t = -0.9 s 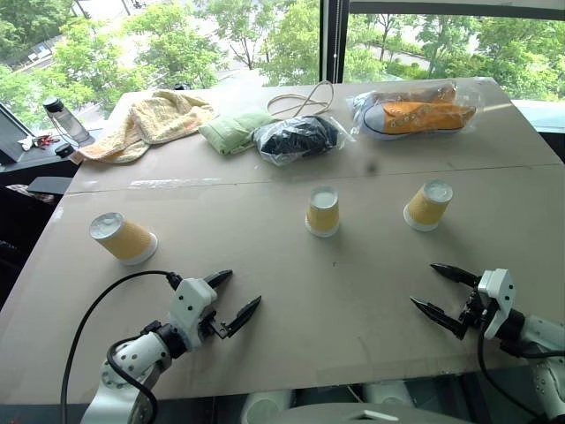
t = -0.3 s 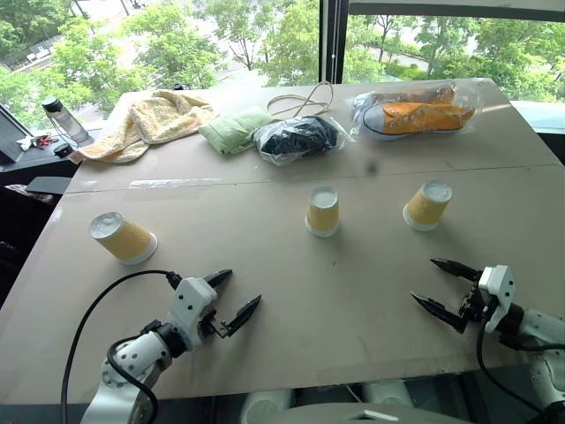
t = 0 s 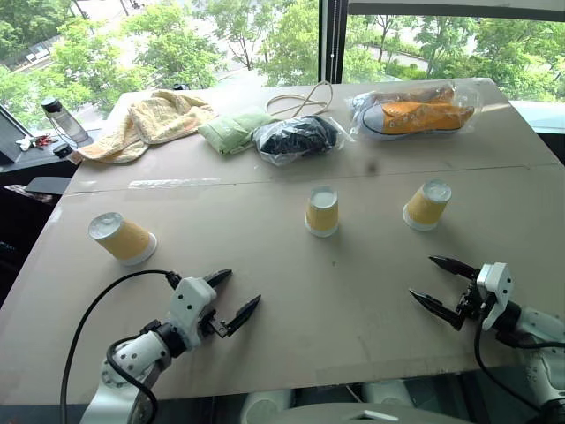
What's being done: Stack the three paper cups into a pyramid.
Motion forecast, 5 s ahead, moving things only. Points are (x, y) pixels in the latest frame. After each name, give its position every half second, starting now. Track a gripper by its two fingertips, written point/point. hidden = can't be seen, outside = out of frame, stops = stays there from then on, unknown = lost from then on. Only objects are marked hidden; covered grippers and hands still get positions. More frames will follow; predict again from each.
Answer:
yellow paper cup: (322, 212) (322, 212) (317, 211) (304, 217) (291, 222) (287, 223) stops
yellow paper cup: (427, 206) (429, 206) (422, 203) (419, 203) (418, 202) (420, 203) (418, 202) (418, 202) (418, 202) (397, 207) (344, 219)
yellow paper cup: (124, 238) (121, 238) (112, 243) (108, 245) stops
left gripper: (231, 270)/(260, 295) (235, 231)/(260, 261) (227, 223)/(245, 261) (221, 223)/(239, 260) (216, 228)/(235, 265) (236, 220)/(254, 256) (262, 201)/(280, 240) (273, 193)/(292, 234) (284, 184)/(303, 228) (275, 194)/(295, 237) (242, 216)/(266, 252)
right gripper: (428, 257)/(409, 289) (365, 202)/(341, 231) (328, 185)/(304, 212) (310, 193)/(289, 217) (295, 199)/(274, 230) (354, 177)/(325, 214) (435, 155)/(391, 180) (440, 168)/(399, 185) (444, 181)/(404, 191) (417, 183)/(384, 195) (353, 194)/(330, 214)

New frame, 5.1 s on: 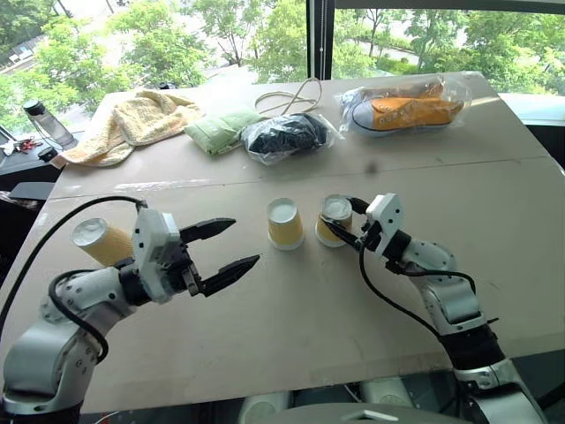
yellow paper cup: (334, 221) (320, 219) (320, 219) (324, 219) stops
yellow paper cup: (108, 245) (108, 245) (108, 245) (115, 240) (120, 236) (118, 235) (116, 235) (185, 214) (300, 178) (315, 186) (311, 187)
left gripper: (236, 221)/(260, 255) (226, 221)/(252, 258) (227, 223)/(252, 260) (133, 235)/(176, 244) (61, 242)/(117, 230) (72, 233)/(119, 222) (83, 224)/(121, 214) (165, 194)/(196, 197) (297, 147)/(319, 171) (316, 159)/(334, 184) (312, 150)/(331, 190)
right gripper: (340, 196)/(320, 217) (326, 195)/(306, 217) (339, 179)/(311, 208) (345, 193)/(329, 234) (350, 203)/(344, 255) (348, 203)/(341, 256) (346, 202)/(337, 258) (364, 199)/(353, 250) (396, 193)/(381, 238) stops

